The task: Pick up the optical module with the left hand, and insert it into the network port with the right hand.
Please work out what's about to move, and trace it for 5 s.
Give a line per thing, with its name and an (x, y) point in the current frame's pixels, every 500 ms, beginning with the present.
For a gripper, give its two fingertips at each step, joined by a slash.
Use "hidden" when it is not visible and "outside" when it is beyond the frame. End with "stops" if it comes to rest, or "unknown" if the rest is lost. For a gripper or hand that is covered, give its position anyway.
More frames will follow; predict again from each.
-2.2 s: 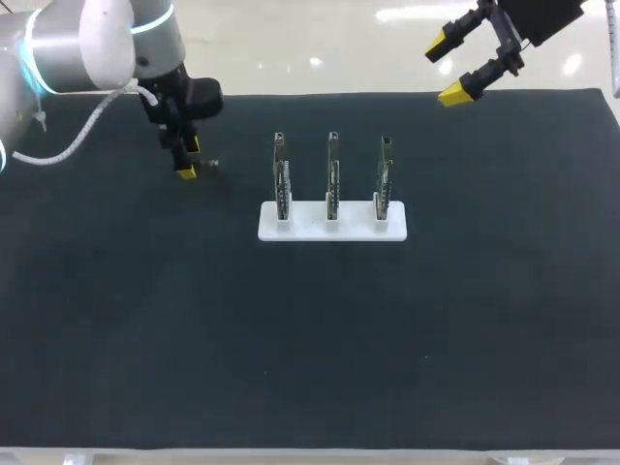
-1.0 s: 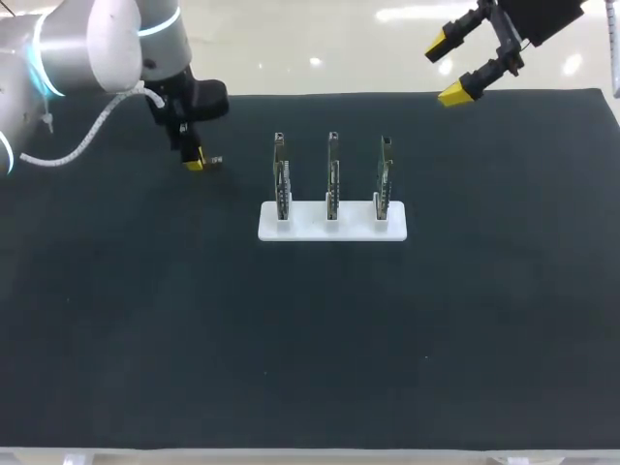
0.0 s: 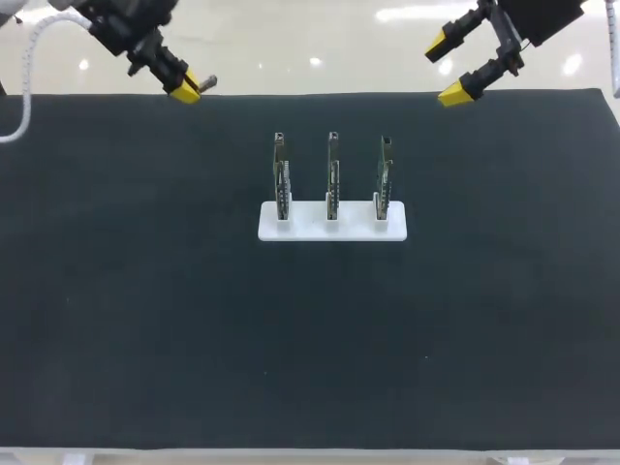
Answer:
small metal optical module: (203, 87) (199, 81) (194, 74) (202, 68) (259, 69) (299, 74) (316, 76) (327, 78) (337, 83) (347, 87) (349, 87)
robot's left gripper: (197, 88)/(193, 101) (186, 67)/(177, 81) (178, 78)/(169, 94) (206, 75)/(199, 91) (263, 75)/(261, 92) (304, 80)/(305, 97) (312, 82)/(313, 100) (330, 81)/(330, 99) (337, 88)/(336, 105) (347, 93)/(346, 109) (348, 92)/(348, 109)

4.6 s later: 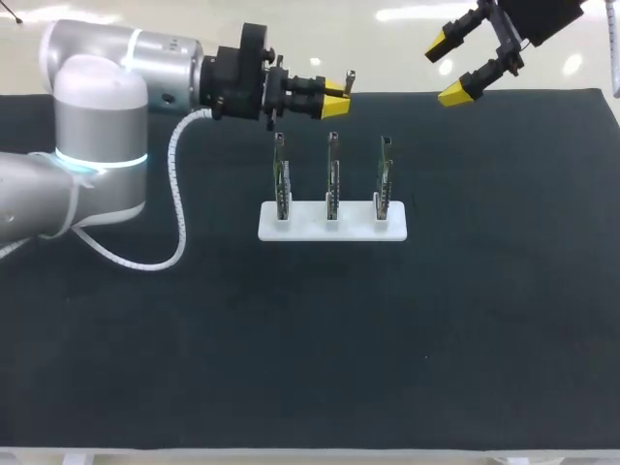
robot's left gripper: (348, 92)/(347, 109) (348, 92)/(348, 109) (348, 92)/(348, 109) (348, 92)/(348, 109) (348, 92)/(348, 109) (348, 92)/(348, 109) (348, 92)/(348, 109) (348, 93)/(348, 109) (348, 83)/(347, 119) (310, 86)/(307, 123) (258, 81)/(251, 120)
robot's right gripper: (442, 100)/(431, 60) (442, 100)/(431, 60) (427, 87)/(419, 49) (369, 90)/(370, 52) (357, 89)/(358, 50) (347, 88)/(349, 55) (346, 84)/(347, 66) (347, 80)/(347, 74) stops

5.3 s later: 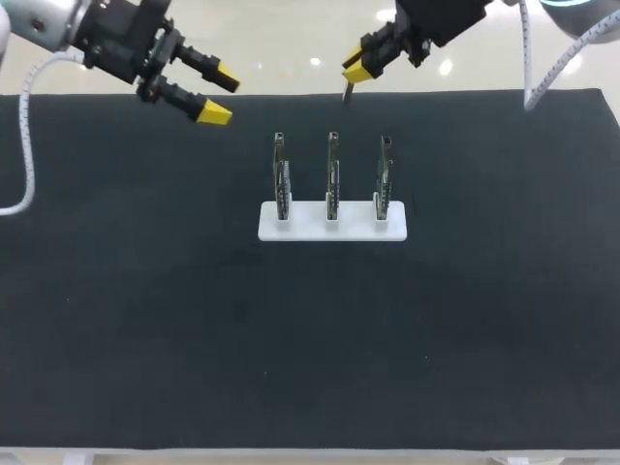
small metal optical module: (350, 87) (361, 95) (373, 103) (383, 112) (388, 118) (390, 122) stops
robot's right gripper: (349, 77)/(348, 71) (353, 78)/(353, 72) (371, 92)/(371, 86) (381, 102)/(380, 97) (389, 110)/(389, 104) stops

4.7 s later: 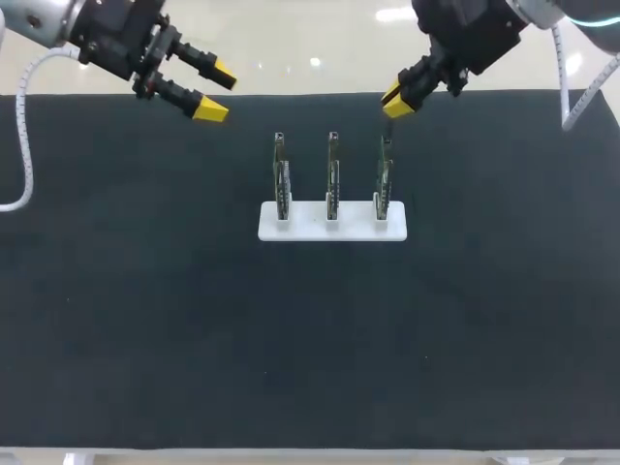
robot's right gripper: (389, 112)/(388, 106) (390, 111)/(390, 105) (390, 113)/(389, 107) (389, 113)/(389, 107) (390, 111)/(389, 105) (389, 114)/(388, 108) (388, 117)/(387, 111) (390, 122)/(387, 93) (393, 105)/(393, 103) (391, 111)/(391, 110) (391, 118)/(391, 117)

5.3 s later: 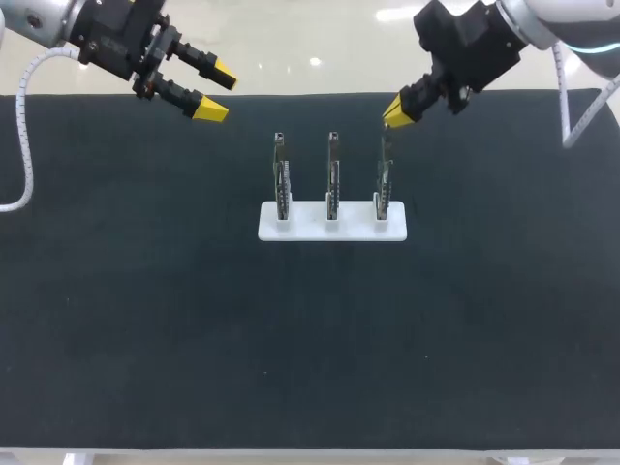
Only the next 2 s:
robot's right gripper: (390, 122)/(390, 121) (389, 127)/(389, 127) (386, 126)/(386, 125) (384, 130)/(384, 130) (383, 132)/(383, 132)

